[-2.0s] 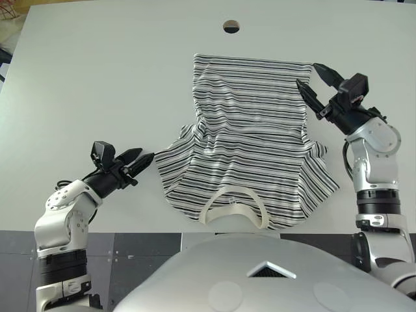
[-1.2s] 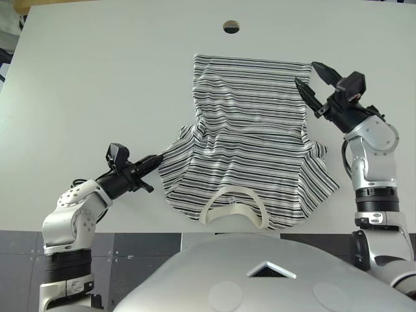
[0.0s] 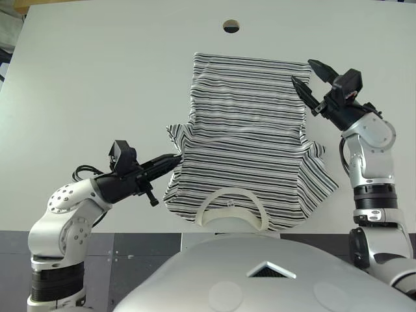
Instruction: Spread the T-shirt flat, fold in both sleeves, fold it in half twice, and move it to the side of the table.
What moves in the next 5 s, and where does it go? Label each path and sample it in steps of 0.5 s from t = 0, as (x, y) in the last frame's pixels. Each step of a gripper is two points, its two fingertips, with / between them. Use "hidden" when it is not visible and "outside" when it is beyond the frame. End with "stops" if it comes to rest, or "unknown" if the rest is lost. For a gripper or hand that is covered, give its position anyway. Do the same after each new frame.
left gripper: (176, 154)/(182, 157) (202, 160)/(208, 163) (202, 139)/(212, 149) (134, 51)/(158, 58) (93, 2)/(124, 6) (96, 5)/(125, 10) (101, 8)/(128, 12) (99, 5)/(125, 9) (91, 5)/(117, 7) (180, 153)/(186, 174) (190, 178)/(186, 199)
right gripper: (308, 60)/(291, 76) (309, 58)/(292, 75) (334, 76)/(319, 88) (342, 133)/(336, 147) (336, 173)/(334, 187) (332, 181)/(329, 192) (337, 184)/(333, 191) (297, 171)/(293, 178) (273, 172)/(274, 180) (305, 199)/(308, 212) (290, 199)/(294, 216)

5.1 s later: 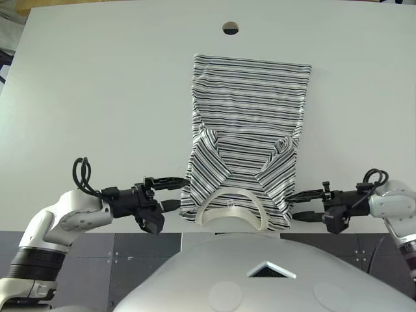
black and white striped T-shirt: (246, 140) (246, 140) (246, 141) (246, 141) (244, 116) (244, 109) (244, 105) (244, 105) (248, 108) (251, 122) (251, 123)
left gripper: (190, 182)/(185, 203) (201, 197)/(196, 209) (202, 203)/(199, 208) (207, 181)/(205, 190) (192, 102)/(194, 109) (192, 83)/(196, 88) (188, 70)/(196, 77) (229, 83)/(234, 97) (238, 118)/(235, 124) (215, 112)/(212, 116) (187, 125)/(191, 142)
right gripper: (285, 199)/(290, 216) (279, 208)/(285, 218) (284, 206)/(288, 211) (303, 171)/(304, 179) (298, 84)/(293, 90) (296, 75)/(292, 79) (299, 70)/(291, 79) (276, 64)/(272, 82) (278, 110)/(283, 124) (251, 153)/(260, 166) (323, 134)/(321, 157)

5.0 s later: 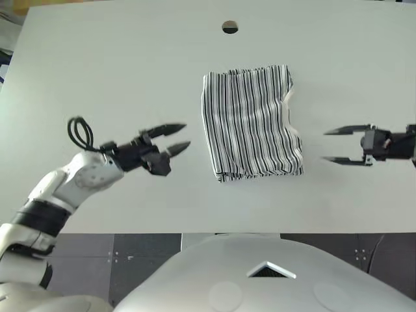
black and white striped T-shirt: (251, 123) (251, 123) (251, 123) (250, 123) (244, 139) (243, 154) (239, 143) (235, 133) (233, 129) stops
left gripper: (187, 125)/(191, 142) (205, 152)/(207, 174) (220, 151)/(219, 174) (225, 157)/(220, 168) (214, 183)/(211, 191) (209, 189)/(207, 197) (198, 154)/(198, 162) (187, 120)/(188, 127) (164, 86)/(170, 91) (173, 79)/(180, 86) (177, 83)/(184, 90)
right gripper: (323, 134)/(321, 157) (310, 147)/(312, 173) (289, 144)/(297, 166) (286, 158)/(296, 164) (293, 167)/(300, 174) (298, 169)/(302, 178) (285, 135)/(287, 145) (272, 102)/(273, 112) (279, 59)/(270, 74) (244, 101)/(242, 118) (267, 63)/(259, 80)

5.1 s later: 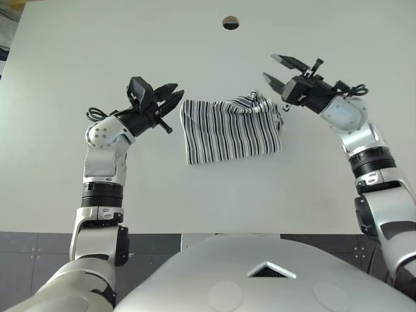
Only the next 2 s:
black and white striped T-shirt: (232, 129) (234, 127) (238, 122) (241, 111) (336, 109)
left gripper: (178, 84)/(185, 90) (180, 84)/(186, 90) (181, 84)/(188, 91) (172, 81)/(179, 88) (167, 76)/(176, 82)
right gripper: (271, 55)/(263, 73) (250, 109)/(249, 125) (271, 76)/(264, 93) (259, 78)/(255, 93) outside

